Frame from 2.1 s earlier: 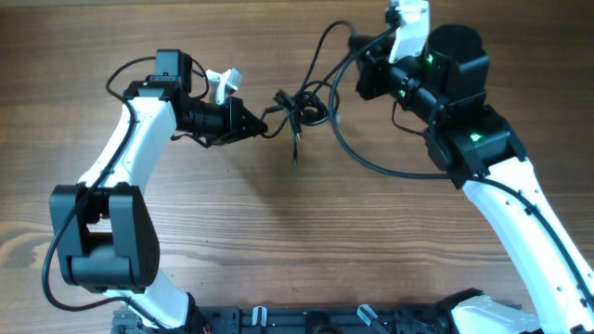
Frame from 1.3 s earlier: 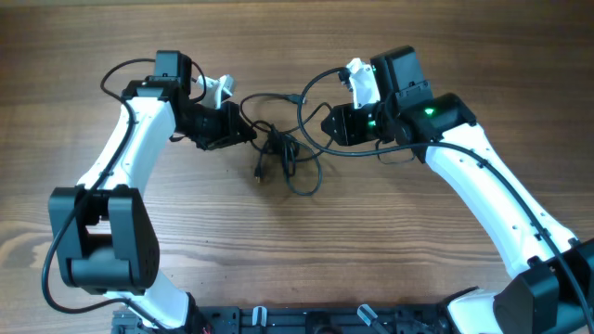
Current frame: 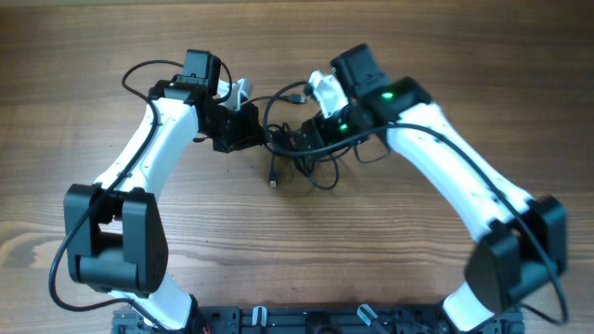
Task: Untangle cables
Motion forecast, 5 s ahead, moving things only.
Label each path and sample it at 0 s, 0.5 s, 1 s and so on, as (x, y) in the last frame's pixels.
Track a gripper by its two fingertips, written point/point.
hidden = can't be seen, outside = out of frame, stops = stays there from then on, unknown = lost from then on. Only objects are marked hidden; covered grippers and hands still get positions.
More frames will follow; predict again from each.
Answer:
tangled black cables: (297, 146) (298, 144) (306, 127) (319, 114) (333, 111) (332, 121) (331, 131) (332, 135) (332, 135) (329, 137) (308, 142)
robot's left gripper: (267, 140)/(267, 139) (267, 140)/(267, 139) (267, 139)/(267, 139) (269, 140)/(269, 140) (280, 139)/(280, 139) (267, 144)/(271, 142) (275, 145)/(282, 142) (274, 141)/(284, 138) (274, 142)/(288, 138) (272, 136)/(296, 128) (271, 127)/(305, 117)
robot's right gripper: (299, 146)/(321, 137) (295, 152)/(303, 149) (315, 107)/(315, 107) (344, 65)/(345, 65) (392, 93)/(393, 93) (347, 91)/(348, 91) (345, 93)/(345, 93) (345, 100)/(346, 100) (345, 101)/(345, 101) (338, 108)/(338, 108) (307, 115)/(307, 115)

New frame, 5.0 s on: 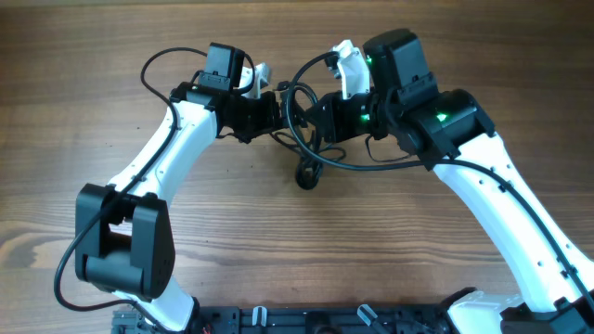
tangled black cables: (308, 142) (307, 139) (314, 137) (321, 135) (329, 133) (332, 132) (336, 132) (336, 133) (337, 131) (312, 114) (315, 114)
robot's left gripper: (271, 127)/(305, 117) (259, 120)/(265, 117) (245, 129)/(252, 126) (227, 134)/(232, 132) (267, 134)/(278, 132) (325, 158)/(341, 154) (325, 153)/(339, 148) (326, 160)/(333, 158) (329, 154)/(330, 153) (305, 135)/(306, 135) (310, 138)/(311, 138)
robot's right gripper: (307, 115)/(307, 115) (319, 104)/(319, 104) (319, 101)/(321, 102) (355, 69)/(361, 72) (353, 104)/(388, 111) (405, 84)/(439, 101) (403, 86)/(437, 101) (403, 88)/(437, 103) (380, 102)/(412, 111) (340, 125)/(360, 125) (330, 133)/(343, 135)

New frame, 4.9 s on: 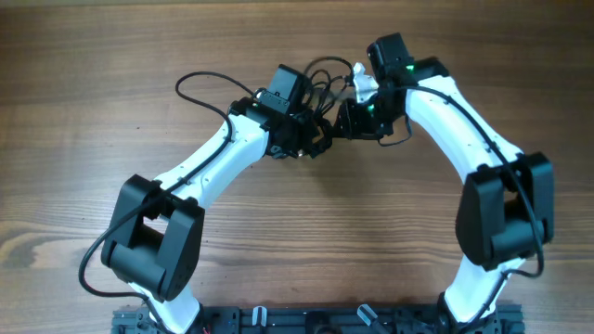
tangled black cables: (315, 115) (318, 110) (322, 106) (329, 98) (333, 103) (332, 130) (316, 123) (304, 114) (304, 117) stops
robot's left gripper: (308, 139)/(308, 138) (322, 135)/(322, 135) (315, 142)/(316, 142) (326, 127)/(326, 127) (333, 123)/(334, 123) (321, 157)/(322, 157) (300, 123)/(300, 122) (291, 125)/(291, 125) (291, 127)/(291, 127) (294, 130)/(294, 130) (296, 131)/(296, 131)
robot's right gripper: (332, 134)/(346, 136) (331, 129)/(338, 130) (330, 125)/(333, 126) (343, 97)/(345, 99) (349, 85)/(349, 87) (395, 41)/(394, 43) (359, 59)/(360, 66) (332, 87)/(337, 93) (335, 93)/(342, 101) (336, 98)/(345, 107) (339, 107)/(351, 116)

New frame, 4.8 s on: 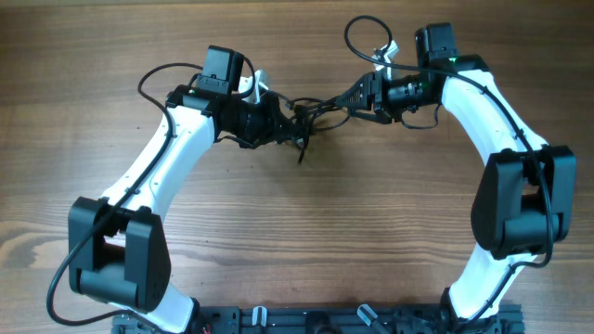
tangled black cables: (305, 120) (306, 120) (308, 122) (309, 122) (309, 121) (305, 119) (298, 115) (294, 115) (297, 121) (297, 126) (291, 126)
robot's left gripper: (293, 130)/(294, 130) (296, 131)/(296, 131) (301, 134)/(301, 134) (300, 134)/(301, 134) (300, 134)/(300, 134) (288, 128)/(289, 127) (274, 126)/(275, 125) (273, 123)/(273, 123) (280, 108)/(280, 108) (271, 102)/(271, 102) (271, 103)/(271, 102)
robot's right gripper: (338, 103)/(348, 111) (340, 109)/(353, 119) (340, 111)/(353, 120) (341, 112)/(355, 121) (342, 113)/(356, 122) (342, 114)/(356, 123) (342, 114)/(356, 123) (340, 113)/(353, 122) (315, 108)/(332, 112) (310, 110)/(318, 110) (296, 116)/(304, 115)

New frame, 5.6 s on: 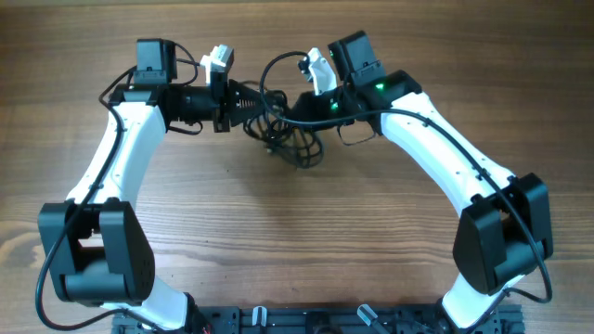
tangled black cables: (282, 129) (301, 142) (292, 161) (298, 159) (303, 158) (294, 140) (277, 132) (280, 136) (286, 138) (289, 139) (283, 145)
robot's left gripper: (271, 103)/(271, 103) (244, 121)/(247, 118) (248, 125)/(254, 121) (270, 130)/(279, 126) (287, 139)/(287, 139) (268, 115)/(268, 115) (258, 112)/(258, 111) (266, 116)/(266, 115) (264, 115)/(264, 115) (278, 103)/(278, 103) (271, 112)/(271, 111)
robot's right gripper: (289, 120)/(290, 120) (303, 110)/(304, 110) (296, 122)/(297, 122) (299, 118)/(301, 118) (300, 118)/(301, 117) (299, 116)/(332, 114) (297, 117)/(320, 119) (280, 130)/(297, 133) (282, 127)/(300, 131) (286, 121)/(300, 127) (277, 146)/(277, 147)

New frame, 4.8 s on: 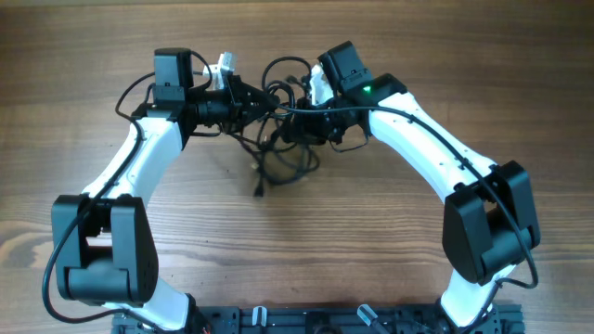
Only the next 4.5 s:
tangled black cables: (283, 141) (284, 152) (286, 150) (285, 114) (265, 108) (264, 102) (271, 113) (298, 119) (318, 106) (314, 108)
robot's left gripper: (276, 101)/(277, 101) (269, 119)/(269, 118) (278, 118)/(278, 118) (260, 77)/(260, 77) (236, 68)/(236, 68) (233, 64)/(233, 64) (145, 55)/(145, 55) (145, 118)/(145, 118) (153, 127)/(154, 126) (144, 149)/(145, 149)
robot's right gripper: (284, 139)/(284, 139) (290, 127)/(291, 127) (305, 103)/(314, 105) (314, 94)/(337, 98) (303, 98)/(320, 100) (275, 122)/(280, 123) (311, 131)/(313, 131) (367, 99)/(368, 100) (396, 88)/(397, 88) (380, 60)/(381, 60)

